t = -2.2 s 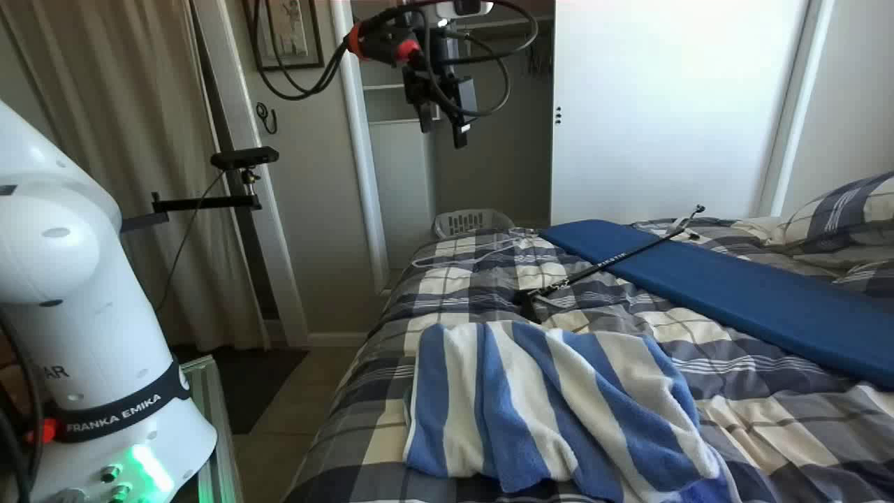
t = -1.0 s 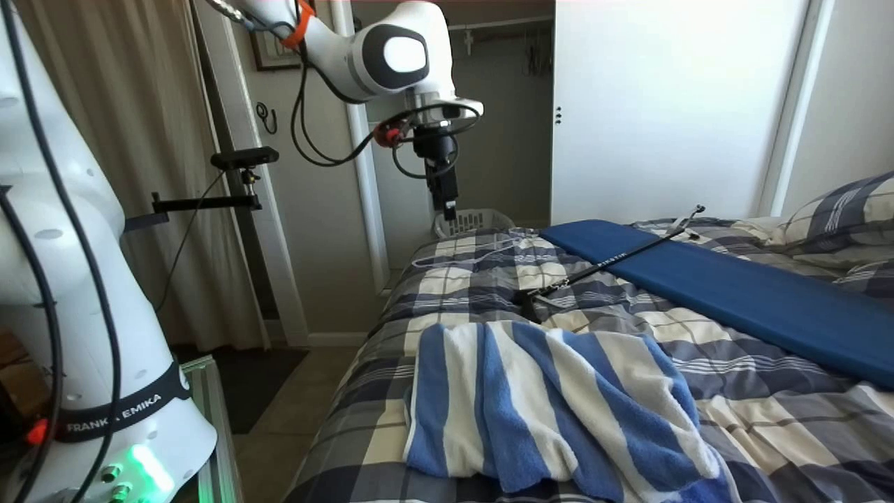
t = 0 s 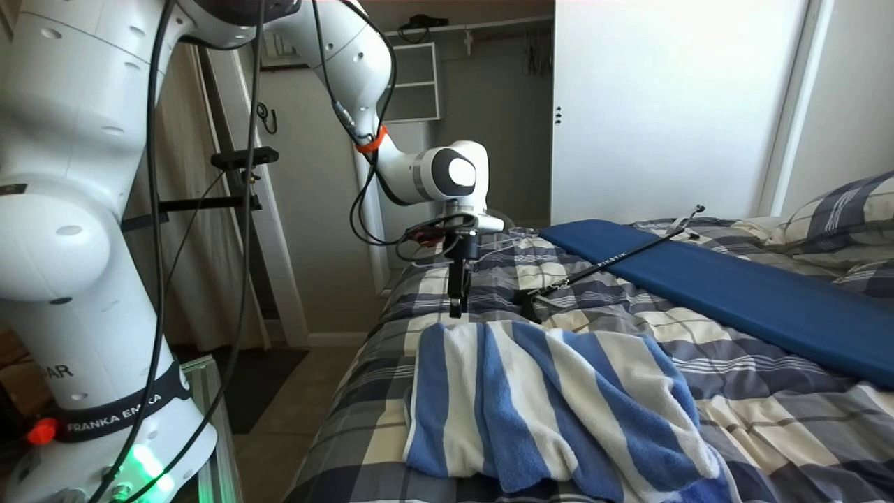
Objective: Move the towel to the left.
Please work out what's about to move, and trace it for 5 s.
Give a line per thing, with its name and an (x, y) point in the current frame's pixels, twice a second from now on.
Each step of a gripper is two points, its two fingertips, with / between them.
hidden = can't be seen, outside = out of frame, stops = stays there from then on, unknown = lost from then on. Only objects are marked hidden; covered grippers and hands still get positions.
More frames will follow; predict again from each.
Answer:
blue and white striped towel: (559, 411) (559, 411) (559, 411) (558, 412) (558, 413) (557, 414) (558, 398) (560, 381) (554, 353) (545, 323) (544, 317)
gripper: (457, 317)/(464, 312) (459, 316)/(465, 311) (470, 328)/(474, 321) (475, 351)/(477, 343) (460, 371)/(462, 373) (460, 371)/(465, 376) (467, 367)/(470, 369) (484, 333)/(487, 334) (503, 246)/(505, 245) (502, 238)/(503, 237) (508, 229)/(509, 227)

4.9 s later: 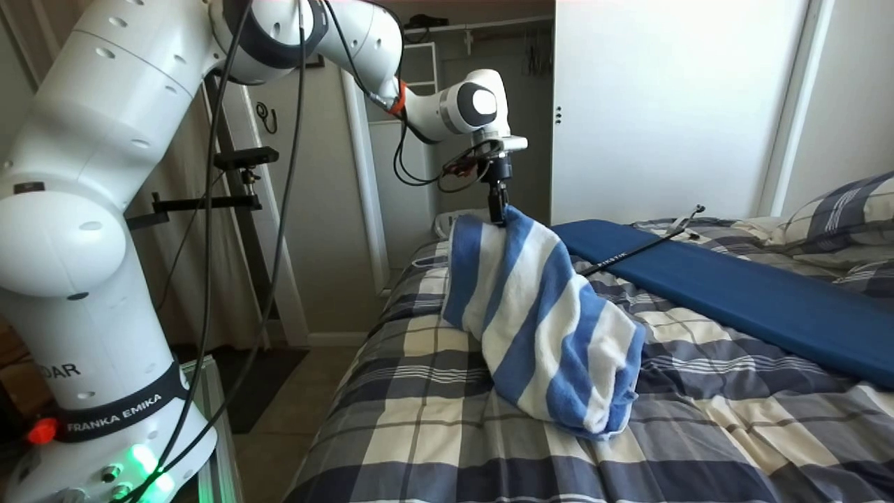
blue and white striped towel: (545, 321) (537, 291) (529, 260) (521, 237) (513, 243) (504, 245) (495, 246) (489, 243) (485, 241) (480, 250) (475, 261)
gripper: (505, 234)/(506, 233) (507, 185)/(506, 183) (501, 163)/(499, 160) (502, 163)/(501, 160) (484, 176)/(481, 173) (454, 192)/(450, 191) (458, 197)/(454, 197) (464, 186)/(460, 187) (462, 185)/(455, 186) (459, 175)/(440, 178) (462, 163)/(440, 170)

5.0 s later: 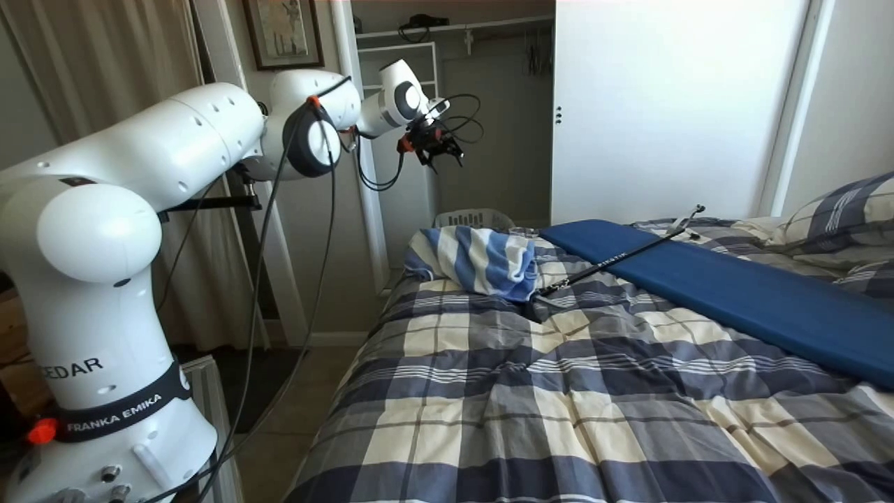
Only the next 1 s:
gripper: (462, 163)/(440, 170) (494, 181)/(467, 189) (510, 179)/(481, 184)

